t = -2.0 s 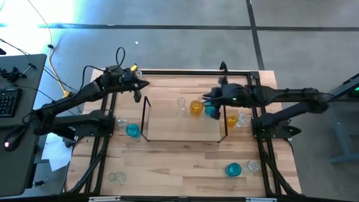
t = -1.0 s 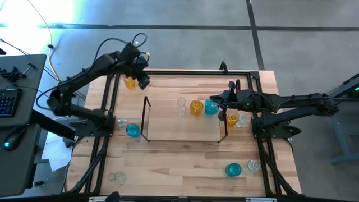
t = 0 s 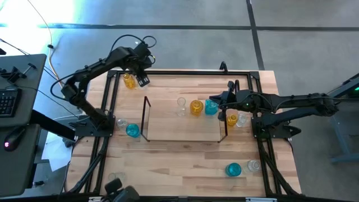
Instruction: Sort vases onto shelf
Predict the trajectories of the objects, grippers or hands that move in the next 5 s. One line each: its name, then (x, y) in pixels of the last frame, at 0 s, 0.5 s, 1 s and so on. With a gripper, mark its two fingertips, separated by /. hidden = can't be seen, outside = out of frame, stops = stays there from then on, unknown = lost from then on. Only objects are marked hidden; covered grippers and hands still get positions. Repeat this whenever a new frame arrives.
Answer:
clear tapered glass vase: (141, 80) (141, 80) (141, 80) (142, 81) (146, 87) (155, 97) (164, 108) stops
robot's left gripper: (141, 73)/(143, 77) (138, 73)/(140, 77) (139, 75)/(140, 78) (139, 76)/(139, 76) (142, 73)/(142, 74) (157, 88)/(156, 88) (162, 101)/(162, 101) (164, 103)/(163, 104) (163, 102)/(163, 102) (162, 102)/(161, 103) (161, 101)/(160, 104)

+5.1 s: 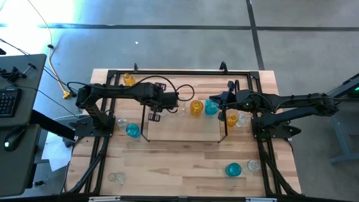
robot's left gripper: (161, 101)/(160, 105) (163, 98)/(162, 102) (154, 96)/(154, 96) (158, 98)/(158, 98) (159, 91)/(159, 91) (157, 96)/(157, 96) stops
robot's right gripper: (209, 98)/(209, 98) (209, 98)/(209, 98) (209, 98)/(209, 98) (209, 98)/(209, 98) (210, 100)/(210, 100) (217, 113)/(217, 113) (228, 129)/(229, 126) (234, 153)/(236, 149) (239, 170)/(242, 163) (238, 170)/(241, 163) (234, 173)/(237, 165)

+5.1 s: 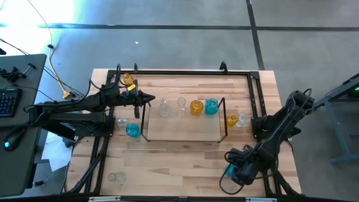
round teal glass vase: (233, 169) (233, 169) (222, 166) (212, 159) (205, 136) (205, 125) (208, 123) stops
robot's right gripper: (234, 172)/(237, 164) (234, 172)/(237, 166) (231, 170)/(232, 166) (214, 158)/(214, 155) (208, 135)/(208, 131) (204, 125)/(204, 121) (208, 124)/(208, 120) (209, 124)/(209, 120) (210, 122)/(210, 119) (208, 122)/(209, 119) (208, 122)/(210, 115)

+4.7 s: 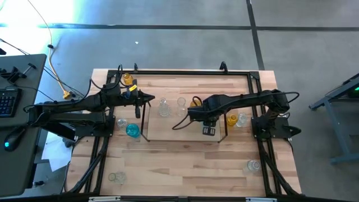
robot's left gripper: (155, 97)/(155, 97) (155, 97)/(155, 97) (155, 97)/(155, 97) (155, 97)/(155, 97) (155, 97)/(155, 97) (155, 97)/(155, 97) (155, 97)/(155, 97) (153, 93)/(153, 93) (133, 76)/(133, 76) (128, 75)/(129, 77) (125, 75)/(127, 78)
robot's right gripper: (209, 121)/(209, 117) (209, 122)/(211, 115) (202, 121)/(203, 117) (205, 120)/(205, 120) (207, 119)/(207, 119) (209, 118)/(209, 118) (228, 124)/(228, 123) (232, 120)/(232, 120) (231, 113)/(231, 112) stops

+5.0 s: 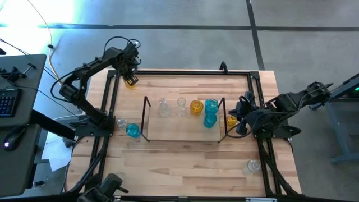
amber glass vase: (129, 81) (128, 79) (129, 73) (153, 85) (178, 119) (192, 125) (195, 124) (196, 122) stops
robot's left gripper: (125, 75)/(127, 78) (126, 77)/(126, 78) (125, 71)/(125, 71) (144, 80)/(144, 80) (175, 114)/(175, 115) (186, 120)/(186, 120) (191, 121)/(191, 121) (191, 122)/(191, 123) (192, 119)/(191, 121) (185, 131)/(185, 131) (191, 127)/(191, 127)

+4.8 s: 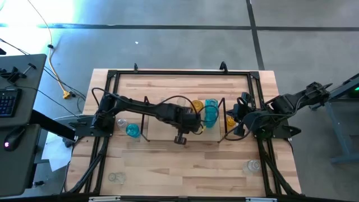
robot's left gripper: (189, 130)/(189, 130) (193, 125)/(193, 125) (189, 126)/(189, 126) (193, 123)/(193, 123) (194, 122)/(194, 122) (197, 127)/(197, 127) (179, 124)/(179, 124) (161, 115)/(161, 115) stops
robot's right gripper: (226, 113)/(226, 113) (226, 113)/(226, 113) (226, 113)/(226, 113) (226, 113)/(226, 113) (226, 113)/(226, 113) (226, 113)/(226, 113) (226, 117)/(226, 117) (236, 145)/(236, 145) (251, 165)/(258, 161) (251, 167)/(260, 163) (252, 168)/(256, 166)

